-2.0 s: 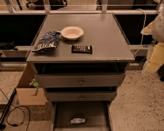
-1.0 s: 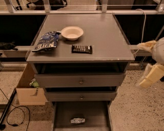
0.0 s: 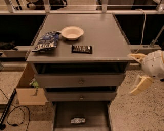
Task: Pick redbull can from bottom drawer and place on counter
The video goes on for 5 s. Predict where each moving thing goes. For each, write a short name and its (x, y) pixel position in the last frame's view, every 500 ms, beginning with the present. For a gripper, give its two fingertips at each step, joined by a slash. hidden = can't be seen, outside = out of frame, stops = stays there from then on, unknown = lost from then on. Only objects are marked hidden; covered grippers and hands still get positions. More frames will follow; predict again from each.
robot gripper: (128, 56)/(130, 94) (119, 67)/(119, 102) (113, 78)/(114, 111) (111, 81)/(110, 113) (104, 91)/(100, 121) (104, 95)/(96, 122) (105, 95)/(95, 121) (103, 95)/(95, 121) (100, 95)/(94, 120) (100, 97)/(93, 121) (100, 100)/(93, 122)

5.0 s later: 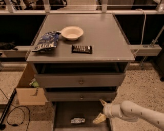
robot gripper: (100, 100)/(93, 122) (94, 102)/(91, 125) (92, 106)/(90, 130) (91, 108)/(88, 130) (90, 109)/(87, 130) (90, 110)/(86, 130) (89, 110)/(85, 130) (87, 110)/(84, 130) stops

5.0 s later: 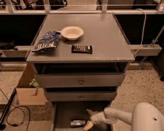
silver Red Bull can: (78, 123) (78, 124) (78, 123) (78, 123) (78, 123) (78, 123) (77, 123) (80, 123) (82, 122) (83, 120) (86, 118)
robot gripper: (87, 110)/(84, 129) (87, 112)/(84, 130) (86, 113)/(84, 130) (84, 116)/(82, 129) (83, 118)/(81, 126) (83, 119)/(81, 126) (83, 119)/(81, 126) (85, 118)/(84, 125) (87, 117)/(86, 125) (89, 115)/(88, 123) (92, 112)/(91, 122)

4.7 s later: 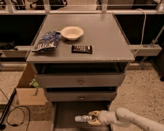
silver Red Bull can: (84, 118) (88, 117) (90, 116) (92, 114) (93, 109) (94, 104) (94, 99) (98, 86) (100, 79) stops
robot gripper: (89, 114)/(88, 122) (94, 112)/(93, 122) (97, 110)/(96, 120) (99, 107)/(99, 118) (100, 102)/(100, 114) (101, 97)/(101, 109) (101, 91)/(102, 104) (105, 78)/(107, 91) (108, 71)/(109, 84) stops

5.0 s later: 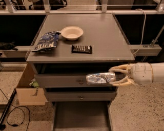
silver Red Bull can: (101, 78) (101, 78) (104, 66) (107, 55) (106, 55) (97, 47) (97, 40) (100, 38) (104, 42) (101, 42) (100, 42)
robot gripper: (109, 71)/(109, 83) (109, 71)/(109, 83) (112, 59)/(112, 72) (115, 48)/(115, 60) (114, 47)/(114, 59) (106, 39)/(106, 51) (105, 33)/(104, 44) (109, 32)/(107, 43) (114, 37)/(110, 47) (111, 36)/(108, 46) (108, 36)/(106, 45)

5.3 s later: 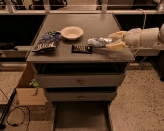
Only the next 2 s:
silver Red Bull can: (100, 42) (101, 43) (102, 44) (103, 44) (105, 44)
robot gripper: (108, 37)/(106, 46) (109, 38)/(107, 47) (110, 39)/(107, 48) (111, 38)/(107, 48) (112, 35)/(107, 50)

